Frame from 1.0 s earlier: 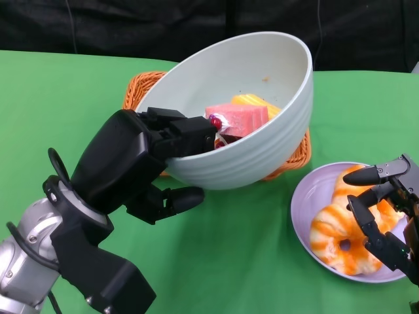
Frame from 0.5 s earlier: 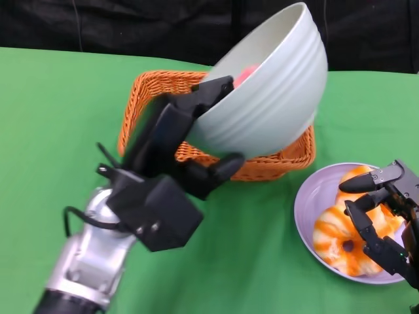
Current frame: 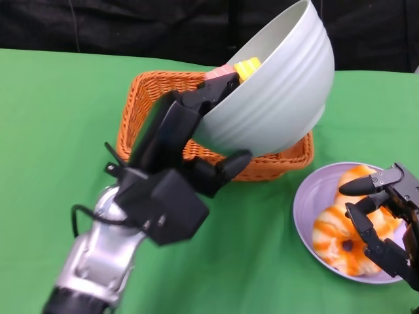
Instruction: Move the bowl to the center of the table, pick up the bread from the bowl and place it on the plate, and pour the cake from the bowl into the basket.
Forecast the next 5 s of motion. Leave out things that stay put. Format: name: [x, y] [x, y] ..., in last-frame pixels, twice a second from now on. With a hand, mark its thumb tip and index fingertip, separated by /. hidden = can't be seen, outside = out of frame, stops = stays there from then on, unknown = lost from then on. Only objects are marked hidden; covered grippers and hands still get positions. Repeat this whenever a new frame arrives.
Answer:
large white bowl: [264, 84] [273, 67] [256, 67] [238, 72] [214, 85] [194, 90] [188, 90] [199, 69] [218, 52] [230, 65] [231, 98]
pink cake slice with cherry: [215, 80] hidden hidden [156, 108] [156, 120] hidden hidden hidden hidden [156, 123] [156, 123]
yellow cake slice: [246, 73] hidden hidden hidden hidden hidden hidden hidden hidden hidden [168, 109]
left robot hand: [249, 153]/[246, 98] [270, 122]/[250, 75] [257, 107]/[226, 72] [238, 99]/[204, 74] [210, 96]/[182, 86] [181, 92]/[165, 91] [167, 88]/[158, 93] [179, 72]/[166, 76] [204, 68]/[179, 62] [225, 108]/[193, 77] [225, 169]/[208, 120]
right robot hand: [348, 204]/[339, 190] [340, 207]/[332, 192] [340, 207]/[331, 192] [339, 207]/[331, 193] [336, 210]/[327, 196] [335, 214]/[326, 199] [335, 216]/[326, 201] [335, 217]/[325, 201] [335, 216]/[325, 201] [336, 214]/[325, 200] [335, 212]/[325, 198]

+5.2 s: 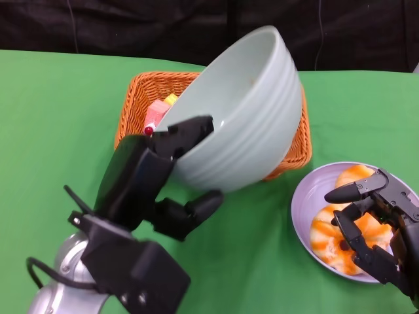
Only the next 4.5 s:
large white bowl: [230, 114] [212, 147] [194, 187] [187, 229] [181, 240] [176, 243] stops
left robot hand: [221, 194]/[215, 141] [200, 235]/[212, 200] [181, 277]/[198, 252] [168, 309]/[188, 287] [169, 313]/[194, 299] [176, 313]/[209, 286] [195, 310]/[223, 239] [190, 285]/[202, 217] [146, 254]/[169, 249] [145, 278]/[172, 299]
right robot hand: [335, 211]/[325, 198] [335, 211]/[324, 197] [334, 211]/[324, 198] [333, 210]/[323, 197] [333, 210]/[322, 196] [328, 214]/[318, 198] [321, 225]/[311, 206] [319, 241]/[306, 230] [319, 263]/[302, 272] [327, 286]/[314, 300]

